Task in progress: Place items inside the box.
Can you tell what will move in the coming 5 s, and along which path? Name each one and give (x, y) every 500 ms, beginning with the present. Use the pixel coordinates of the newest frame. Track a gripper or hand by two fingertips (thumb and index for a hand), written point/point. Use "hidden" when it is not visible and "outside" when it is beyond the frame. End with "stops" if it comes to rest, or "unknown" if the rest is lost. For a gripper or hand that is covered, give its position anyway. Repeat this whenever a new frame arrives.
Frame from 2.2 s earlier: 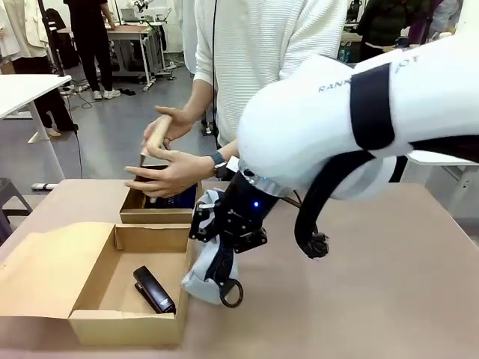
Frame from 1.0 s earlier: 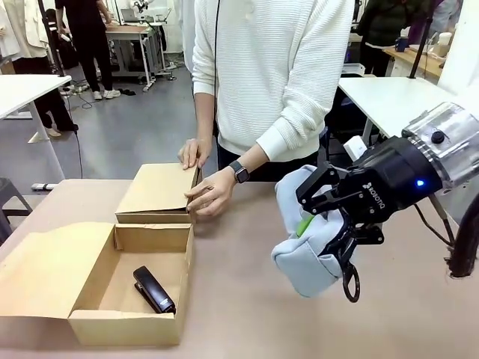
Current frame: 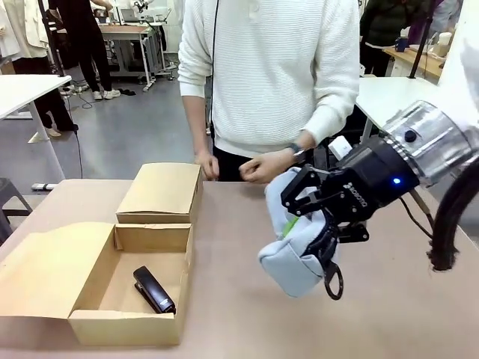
grey CAMPUS pencil case: (298, 232) (246, 236) (195, 239) (150, 246) (132, 265) (127, 268) (124, 269) stops
hand on the left: (217, 177)/(212, 180) outside outside outside outside outside outside outside outside (234, 191)/(228, 202) (237, 191)/(231, 203)
hand on the right: (240, 168)/(243, 177) (265, 179)/(269, 188) (289, 190)/(294, 200) (308, 198)/(314, 209) outside outside (329, 194)/(335, 207) (322, 193)/(327, 206) (323, 193)/(328, 206) outside outside
robot's right gripper: (283, 242)/(279, 237) (206, 228)/(202, 224) (160, 243)/(156, 241) (151, 250)/(147, 248) (137, 270)/(133, 268) (144, 273)/(117, 265) (148, 269)/(108, 255) (139, 263)/(97, 245) (150, 259)/(110, 238) (217, 223)/(184, 183) (248, 225)/(217, 182)

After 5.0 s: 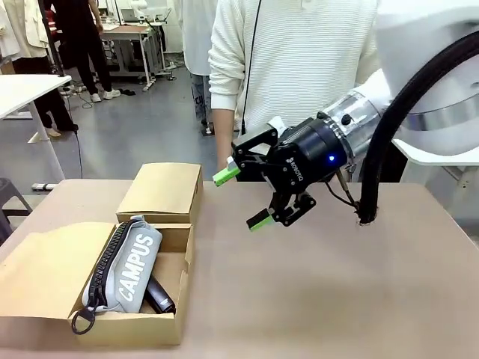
robot's left gripper: outside outside outside outside outside outside outside outside (22, 166)/(13, 148) (27, 178)/(26, 154) outside/(9, 187)
robot's right gripper: (248, 225)/(217, 182) (326, 171)/(317, 112) outside outside outside stops

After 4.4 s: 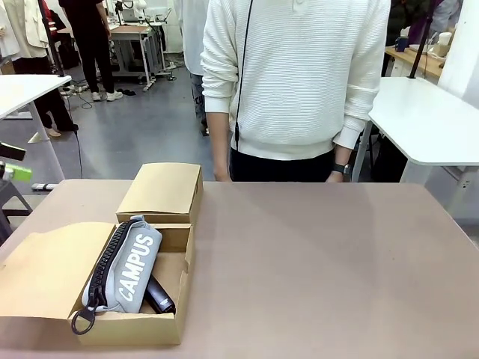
cardboard box with hinged lid: (99, 280) (99, 280) (99, 280) (100, 281) (102, 283) (103, 283) (101, 282) (100, 281) (100, 279) (100, 277) (100, 271)
robot's left gripper: (26, 168)/(21, 148) outside/(12, 184) outside/(11, 188) outside/(5, 225) outside/(20, 247) (3, 281)/(31, 255) outside/(11, 255) outside/(3, 261) outside/(22, 265) outside/(29, 252) outside/(35, 226)

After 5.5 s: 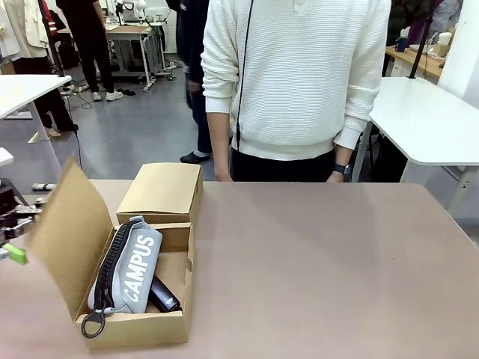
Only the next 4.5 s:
cardboard box with hinged lid: (115, 266) (138, 275) (139, 275) (139, 276) (141, 281) (140, 281) (139, 279) stops
robot's left gripper: (20, 252)/(69, 222) (91, 261)/(123, 228) (115, 261)/(139, 230) (122, 255)/(140, 222) (129, 261)/(145, 228) (128, 259)/(144, 227) (76, 237)/(102, 213) (25, 184)/(56, 202) (35, 157)/(62, 190) (32, 162)/(60, 192)

